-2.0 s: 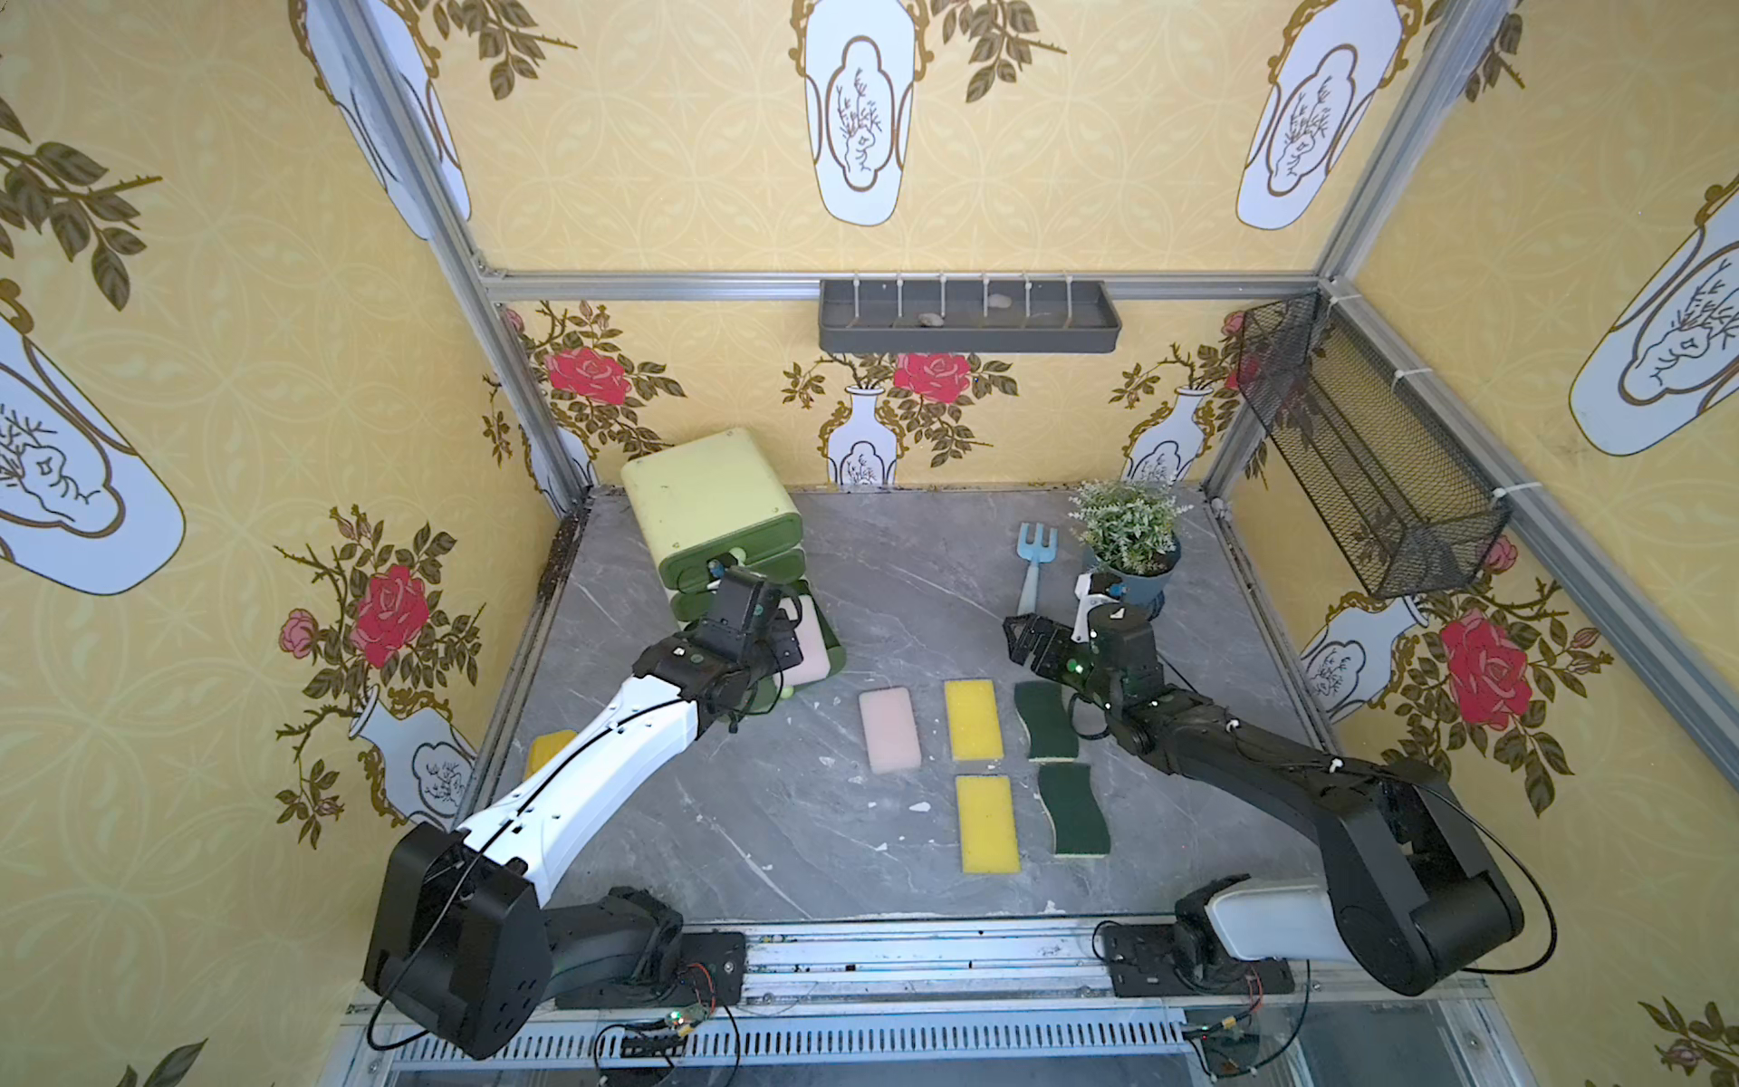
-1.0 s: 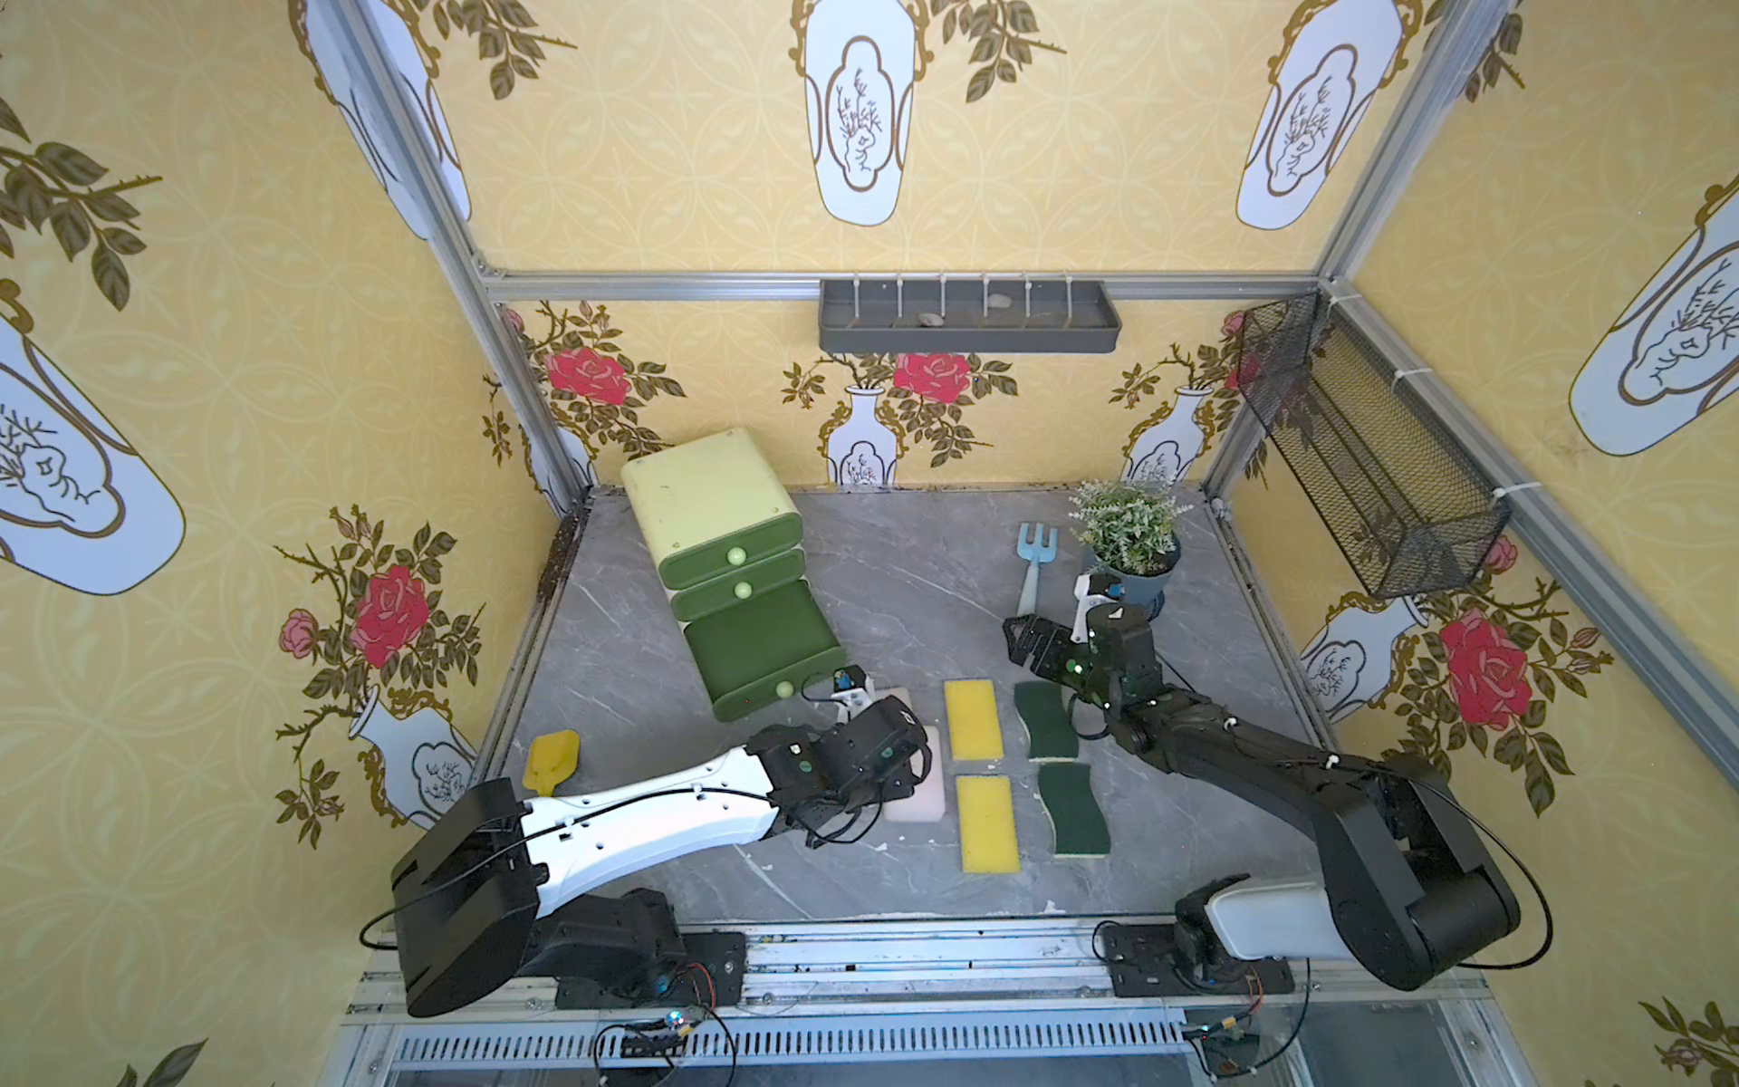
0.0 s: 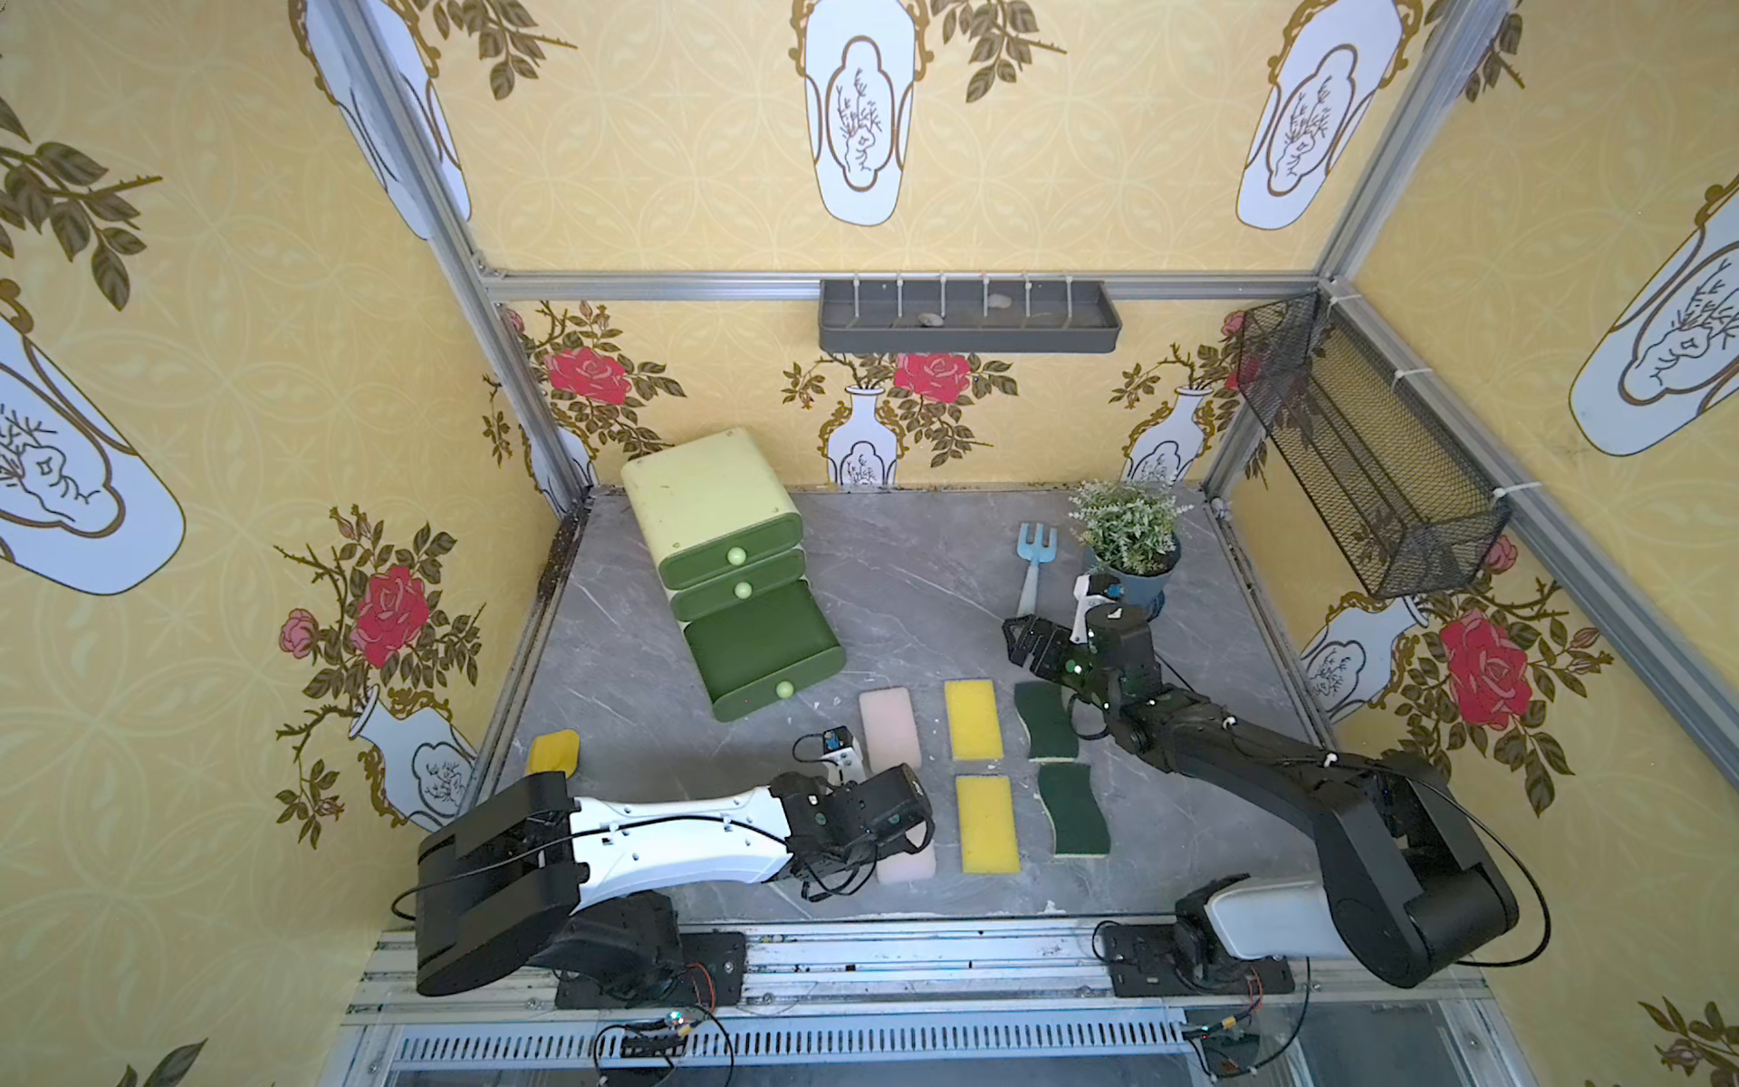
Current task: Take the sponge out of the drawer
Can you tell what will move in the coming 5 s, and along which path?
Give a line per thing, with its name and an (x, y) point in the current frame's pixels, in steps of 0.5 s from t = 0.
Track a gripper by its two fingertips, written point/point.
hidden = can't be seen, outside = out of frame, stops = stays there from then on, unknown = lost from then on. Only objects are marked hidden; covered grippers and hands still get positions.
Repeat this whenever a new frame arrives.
green drawer with round knob: (761, 647) (761, 647) (761, 647) (761, 647) (761, 647) (761, 647) (761, 647) (761, 647) (756, 637) (750, 624) (743, 612)
robot's left gripper: (878, 829)/(881, 829) (879, 828)/(882, 827) (869, 827)/(886, 822) (837, 801)/(884, 785) (827, 730)/(886, 709) (850, 703)/(908, 687) (858, 701)/(915, 686) (869, 693)/(926, 678) (834, 688)/(894, 672) (813, 673)/(873, 659) (795, 645)/(855, 633)

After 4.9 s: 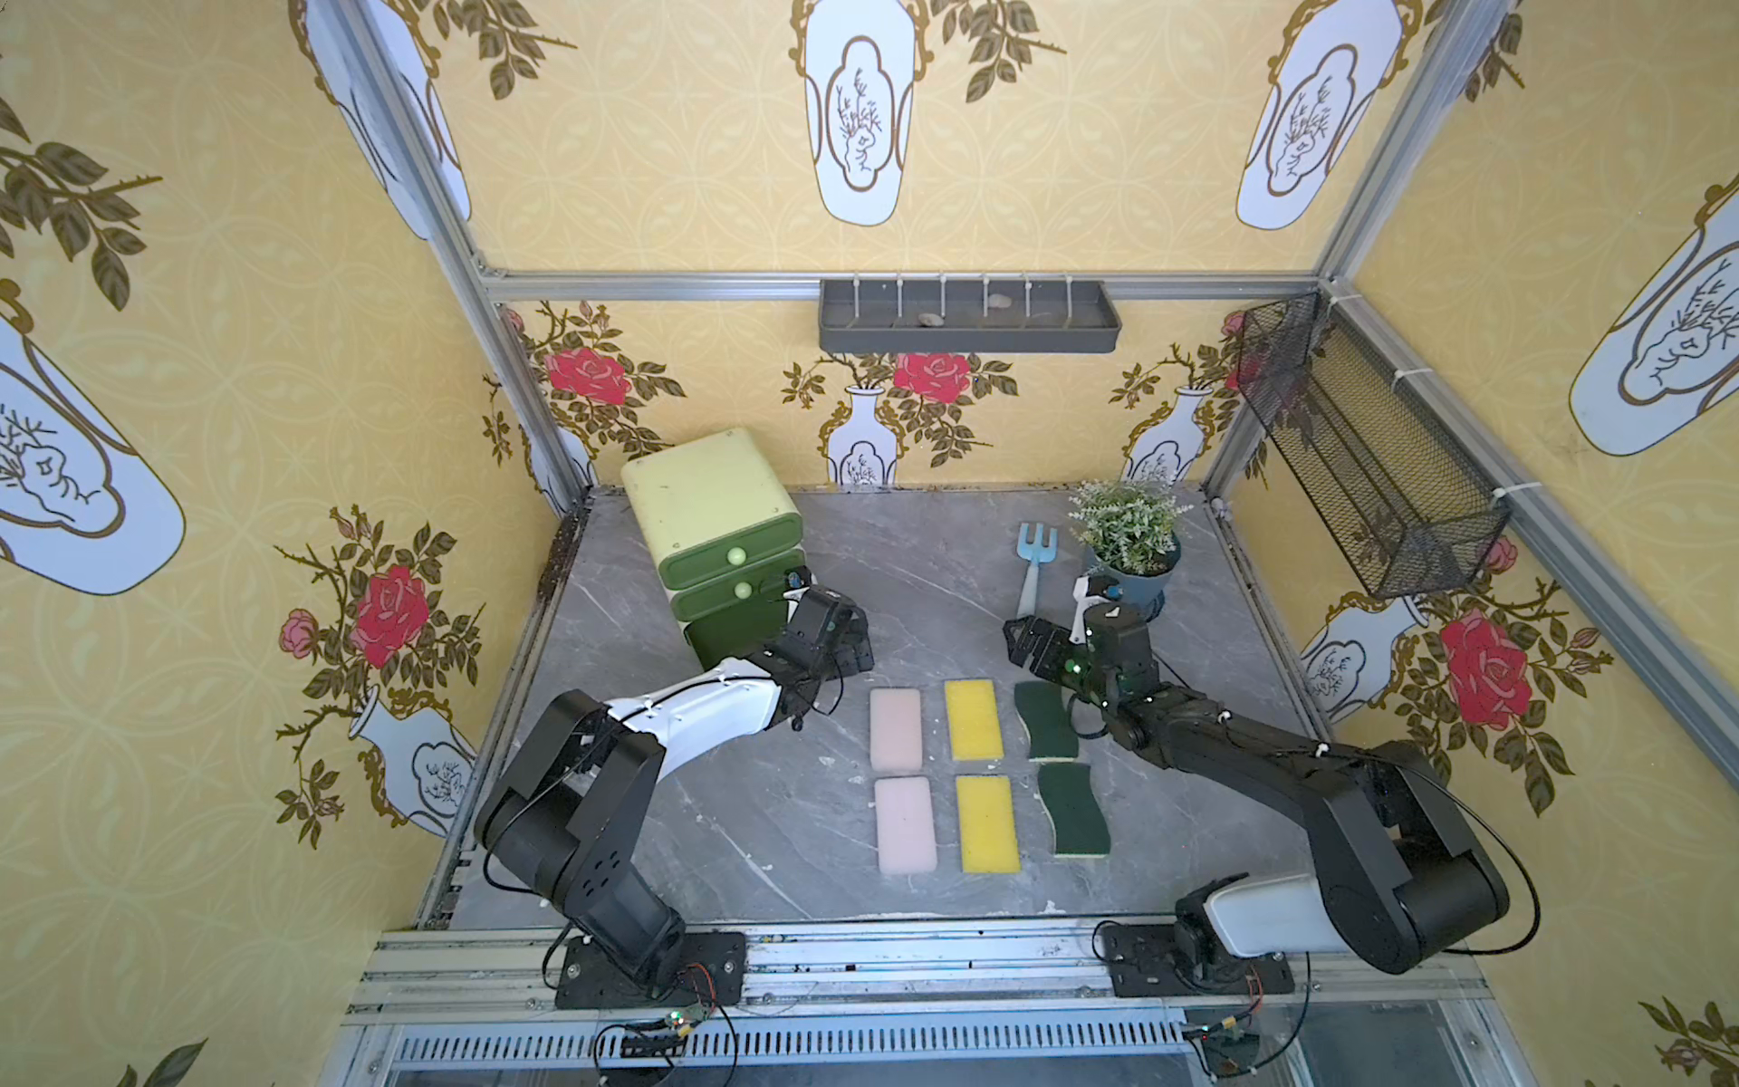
robot's left gripper: (800, 649)/(860, 636) (780, 627)/(839, 616) (770, 617)/(828, 607) (760, 609)/(817, 598) (758, 609)/(815, 596) (744, 634)/(805, 619) (702, 660)/(740, 639) (702, 664)/(706, 660) (698, 658)/(699, 656) (691, 647)/(692, 645) (685, 642)/(685, 640)

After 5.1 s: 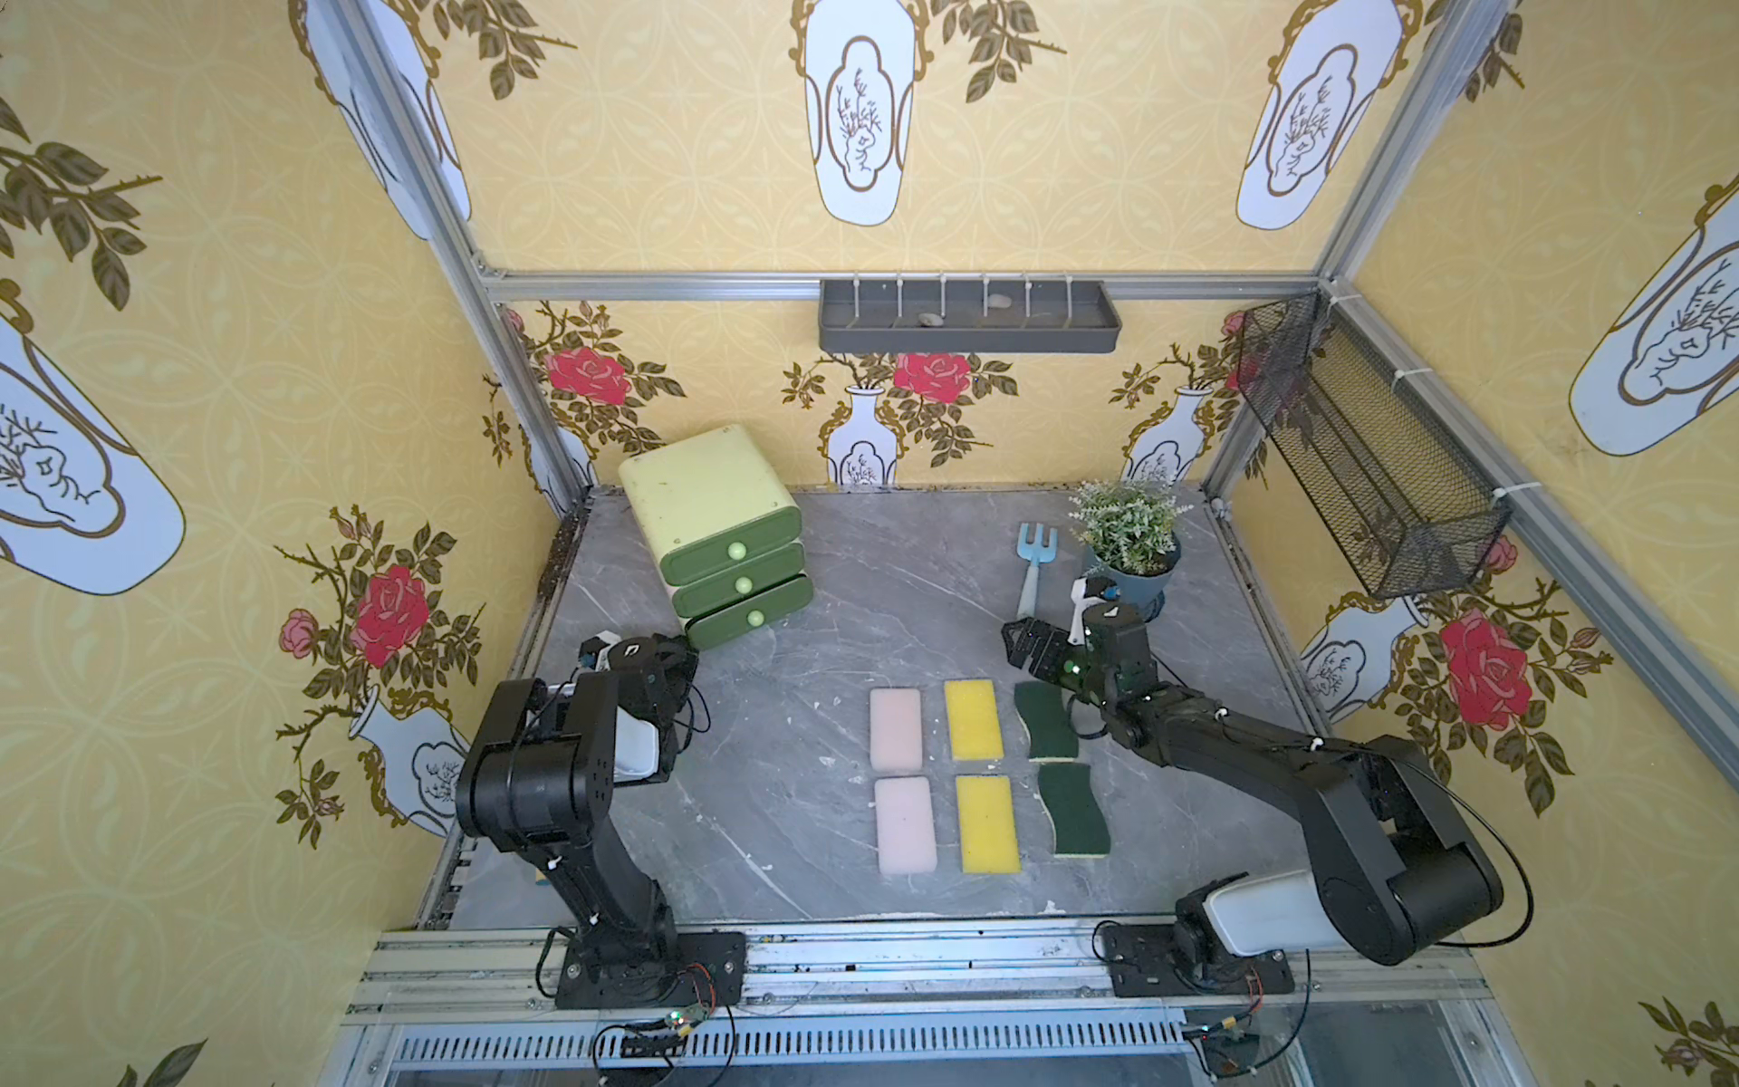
robot's left gripper: (684, 640)/(684, 638) (682, 644)/(682, 642) (697, 640)/(697, 638) (694, 633)/(694, 631) (683, 648)/(698, 622) (645, 637)/(708, 601) (612, 643)/(689, 623) (585, 640)/(663, 616) (575, 643)/(656, 619) (585, 680)/(661, 658) (609, 672)/(683, 660)
robot's right gripper: (1006, 628)/(1055, 648) (1006, 629)/(1056, 649) (1005, 630)/(1055, 649) (1005, 630)/(1055, 649) (1005, 630)/(1055, 650) (1015, 616)/(1067, 634) (1077, 604)/(1143, 622) (1143, 640)/(1215, 654) (1138, 656)/(1208, 668) stops

